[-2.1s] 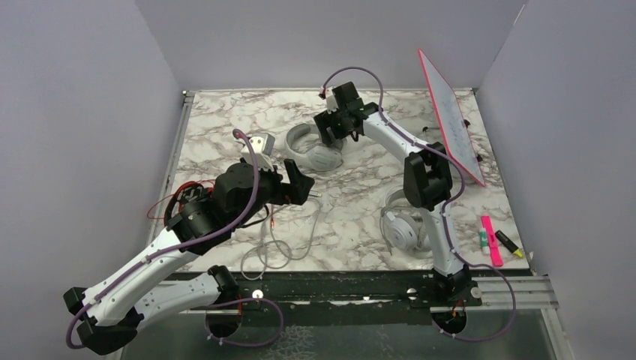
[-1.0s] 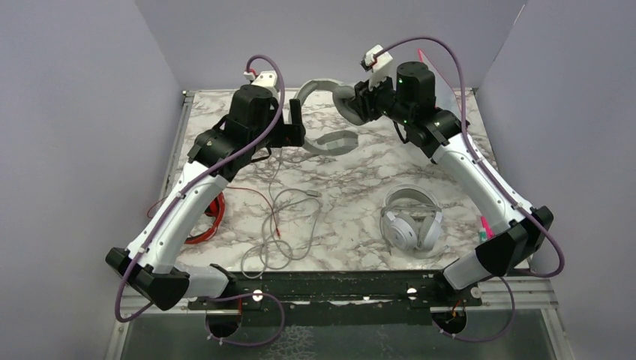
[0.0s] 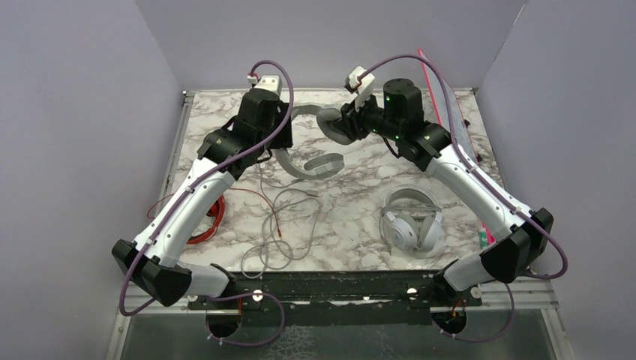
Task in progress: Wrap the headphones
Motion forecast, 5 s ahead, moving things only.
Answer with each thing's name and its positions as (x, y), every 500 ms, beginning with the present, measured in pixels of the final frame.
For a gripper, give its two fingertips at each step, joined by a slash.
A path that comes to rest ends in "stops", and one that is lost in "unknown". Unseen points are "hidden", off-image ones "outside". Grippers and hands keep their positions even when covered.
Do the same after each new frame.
grey-white wired headphones: (313, 141) (315, 136) (299, 107) (292, 63) (290, 50) (289, 46) (288, 42) (292, 61) (297, 94) (302, 165) (323, 189)
robot's left gripper: (272, 132)/(289, 133) (280, 130)/(280, 130) (272, 115)/(272, 115) (268, 65)/(268, 65) (275, 44)/(275, 43) (278, 38)/(278, 37) (285, 36)/(285, 36) (277, 43)/(277, 43) (270, 78)/(271, 78) (292, 127)/(292, 128) (313, 159)/(314, 160)
robot's right gripper: (334, 123)/(342, 114) (331, 118)/(350, 100) (376, 82)/(406, 74) (328, 152)/(340, 134) (318, 179)/(321, 156) (298, 197)/(297, 172) (286, 189)/(285, 179) (320, 174)/(320, 174) (367, 136)/(367, 136) (337, 101)/(337, 101) (339, 64)/(339, 63)

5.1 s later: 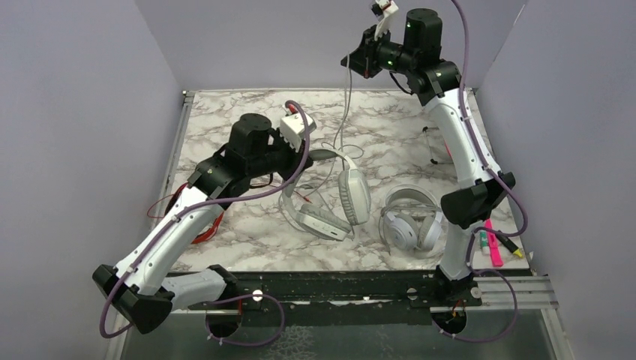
grey-white wired headphones: (327, 194) (314, 181) (292, 141) (295, 78) (295, 58) (293, 51) (288, 41) (288, 39) (290, 41) (291, 43) (284, 67)
robot's left gripper: (313, 162)/(313, 162) (284, 156)/(285, 157) (249, 133)/(250, 133) (249, 80)/(249, 80) (265, 60)/(265, 60) (254, 62)/(255, 61) (242, 42)/(242, 41) (245, 43)/(246, 43) (245, 43)/(246, 43) (244, 44)/(245, 44) (237, 68)/(237, 67)
robot's right gripper: (342, 62)/(342, 61) (349, 64)/(350, 64) (346, 71)/(347, 71) (318, 135)/(318, 135) (315, 145)/(315, 144) (287, 162)/(287, 160) (270, 163)/(271, 155) (286, 176)/(290, 159) (272, 188)/(272, 165) (279, 187)/(279, 187) (350, 177)/(350, 176)

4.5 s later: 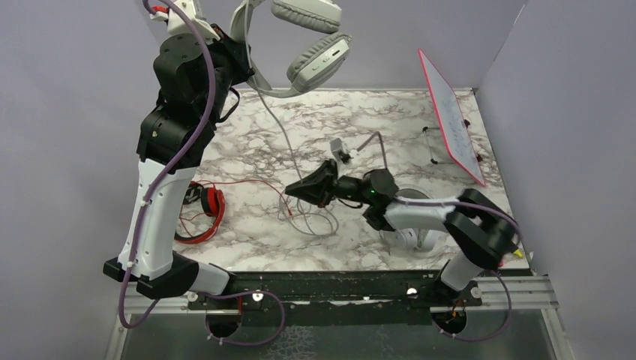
grey-white wired headphones: (291, 43) (284, 69) (280, 81) (288, 62) (309, 80) (318, 139) (310, 157) (300, 143) (291, 118) (294, 118) (304, 117)
robot's left gripper: (244, 45)/(245, 44) (236, 69)/(237, 69) (231, 82)/(232, 82) (238, 75)/(238, 75) (277, 65)/(278, 65) (299, 126)/(300, 126) (270, 129)/(270, 129) (255, 107)/(256, 108) (244, 85)/(245, 86) (250, 88)/(251, 89) (262, 93)/(262, 93)
robot's right gripper: (285, 188)/(285, 187) (353, 176)/(354, 175) (370, 175)/(370, 174) (330, 198)/(330, 197) (323, 185)/(323, 184) (325, 143)/(325, 142) (331, 122)/(331, 122) (339, 135)/(340, 135) (329, 119)/(331, 118) (334, 112)/(339, 111) (325, 104)/(334, 101)

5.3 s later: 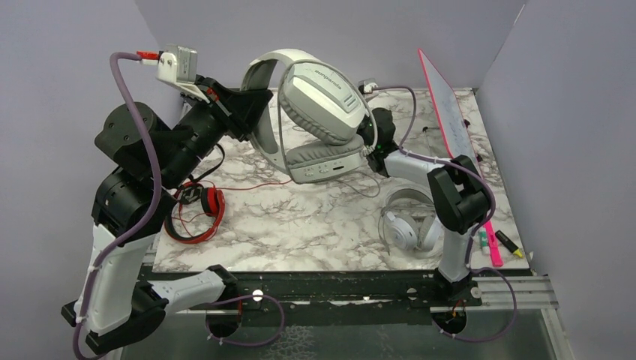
grey-white wired headphones: (309, 116) (302, 119) (297, 144) (293, 181) (284, 185) (277, 154) (268, 94) (272, 59) (284, 59) (305, 83) (308, 86)
robot's left gripper: (269, 90)/(270, 90) (259, 78)/(260, 78) (291, 120)/(291, 120) (256, 168)/(257, 168) (244, 173)/(245, 173) (237, 147)/(237, 147) (228, 98)/(229, 98) (237, 70)/(238, 70) (255, 66)/(255, 66) (281, 82)/(281, 82) (283, 72)/(283, 72)
robot's right gripper: (322, 103)/(334, 100) (345, 103)/(346, 103) (349, 69)/(350, 69) (352, 66)/(353, 65) (369, 40)/(370, 40) (375, 32)/(376, 31) (306, 96)/(307, 95) (291, 166)/(291, 165) (287, 159)/(288, 158) (292, 143)/(294, 142) (294, 147)/(295, 145)

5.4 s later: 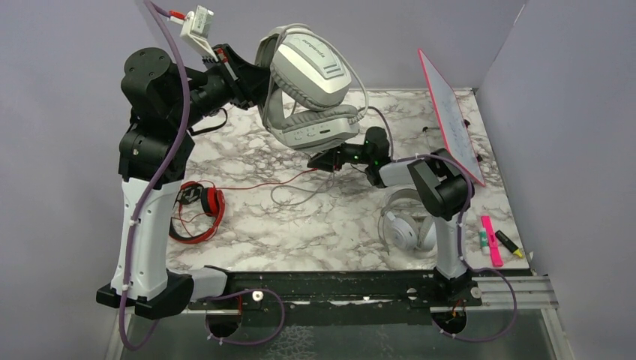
grey-white wired headphones: (310, 88) (305, 86) (304, 88) (306, 111) (280, 125) (265, 141) (271, 161) (275, 175) (274, 167) (274, 151) (277, 107)
robot's left gripper: (284, 74)/(285, 74) (277, 68)/(278, 68) (278, 68)/(279, 68) (269, 77)/(270, 78) (241, 114)/(242, 114) (213, 155)/(214, 155) (225, 164)/(226, 164) (232, 159)/(232, 160) (229, 155)/(229, 155) (234, 143)/(234, 143) (239, 112)/(239, 112)
robot's right gripper: (307, 165)/(308, 161) (320, 176)/(321, 172) (315, 140)/(315, 139) (327, 142)/(328, 142) (345, 111)/(345, 111) (344, 113)/(344, 113) (353, 84)/(353, 84) (372, 39)/(372, 39) (379, 22)/(380, 22) (373, 12)/(374, 11) (315, 40)/(316, 39)

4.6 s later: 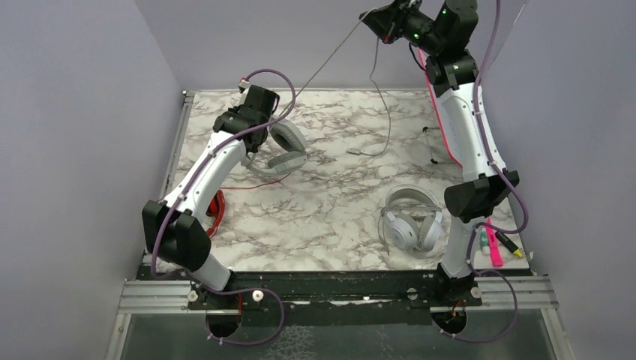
grey-white wired headphones: (274, 147) (278, 96) (275, 70) (278, 46) (292, 84) (306, 122) (290, 176) (289, 178) (282, 173) (273, 152) (279, 98)
robot's left gripper: (233, 140)/(234, 140) (238, 99)/(238, 98) (235, 79)/(235, 79) (245, 60)/(246, 59) (268, 70)/(268, 70) (279, 113)/(280, 113) (260, 144)/(261, 144) (259, 145)/(259, 145) (243, 149)/(244, 149) (231, 142)/(232, 142) (239, 98)/(239, 98)
robot's right gripper: (362, 14)/(363, 14) (308, 51)/(308, 50) (271, 146)/(271, 145) (270, 182)/(270, 181) (288, 167)/(288, 167) (308, 129)/(308, 129) (334, 123)/(334, 123) (361, 74)/(364, 73) (363, 47)/(364, 46) (355, 47)/(356, 47) (310, 94)/(311, 94)

